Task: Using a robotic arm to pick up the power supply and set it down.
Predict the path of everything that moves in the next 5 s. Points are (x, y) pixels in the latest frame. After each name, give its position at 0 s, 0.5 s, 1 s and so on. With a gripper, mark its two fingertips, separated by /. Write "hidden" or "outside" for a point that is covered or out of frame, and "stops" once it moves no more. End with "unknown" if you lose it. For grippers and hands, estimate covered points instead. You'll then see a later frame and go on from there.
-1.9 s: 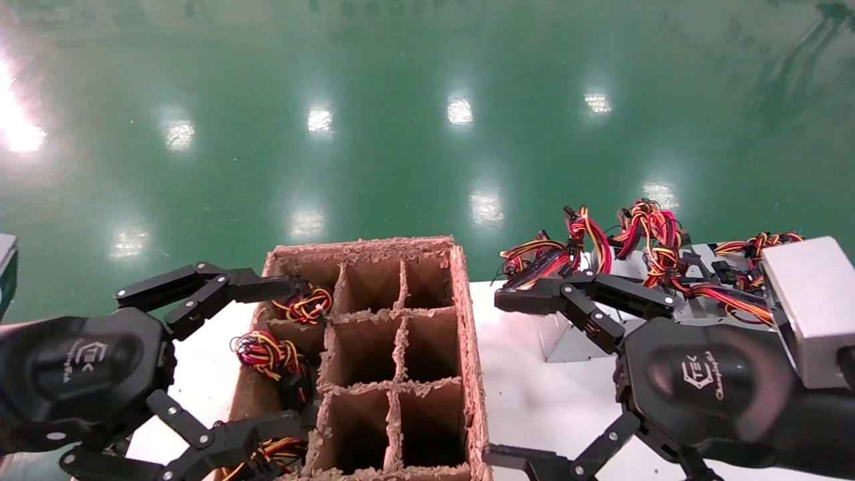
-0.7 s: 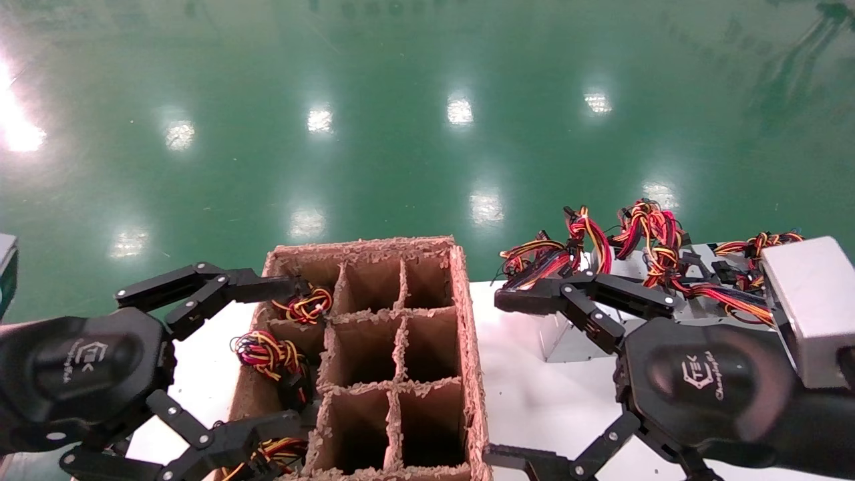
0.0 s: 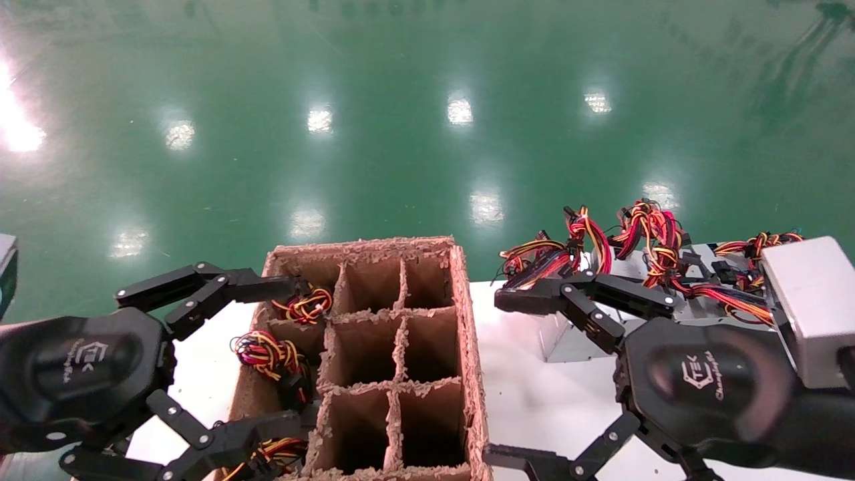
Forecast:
robot's left gripper: (296, 421)/(292, 289) (296, 421)/(292, 289) (296, 421)/(292, 289) (299, 416)/(294, 291) (311, 393)/(307, 305) (319, 362)/(317, 328) (320, 348)/(320, 340) stops
robot's right gripper: (518, 460)/(520, 336) (518, 460)/(520, 336) (518, 460)/(520, 336) (503, 416)/(513, 316) (421, 352)/(444, 286) (335, 338)/(365, 283) (313, 338)/(342, 289) (308, 344)/(328, 310) (314, 336)/(322, 323) (317, 319)/(320, 314) (318, 283)/(321, 281)

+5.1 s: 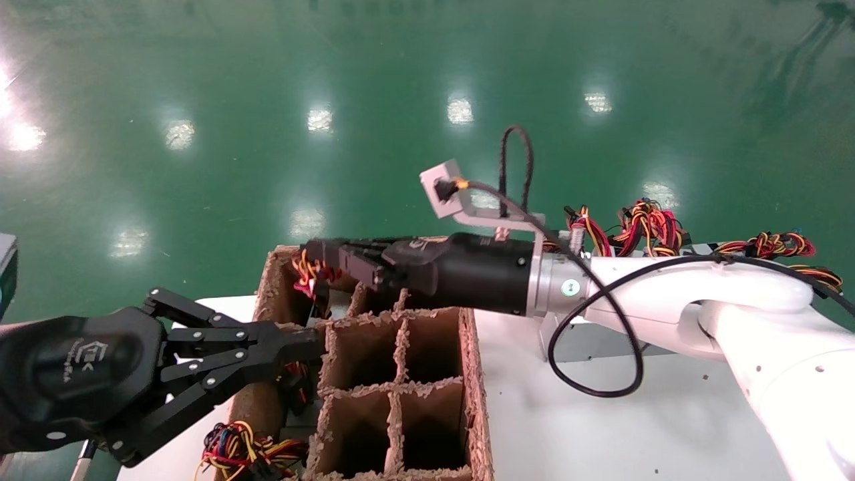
gray power supply with colored cables: (314, 299) (323, 283) (325, 253) (331, 202) (422, 158) (500, 208) (577, 258) (620, 302) (611, 339) (619, 356) (607, 359)
robot's right gripper: (318, 274)/(321, 272) (316, 225)/(318, 224) (311, 152)/(313, 152) (325, 38)/(327, 39) outside (628, 5)/(628, 6) (695, 122)/(695, 124) (703, 193)/(704, 194) (697, 257)/(698, 258) (704, 289)/(705, 290) (684, 295)/(685, 295)

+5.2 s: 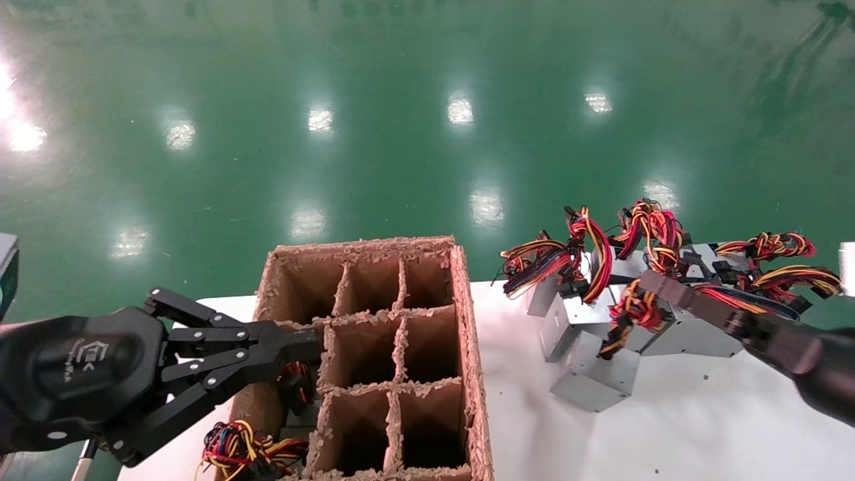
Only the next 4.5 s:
gray power supply with colored cables: (603, 359) (587, 352) (580, 342) (585, 342) (591, 342) (597, 346) (601, 352) (603, 359) stops
robot's right gripper: (662, 292)/(663, 293) (629, 275)/(631, 276) (624, 259)/(625, 259) (632, 257)/(634, 257) (638, 257)/(639, 258) (635, 262)/(637, 262) (622, 228)/(632, 227) (594, 198)/(615, 195) (562, 229)/(589, 209) (535, 283)/(559, 235)

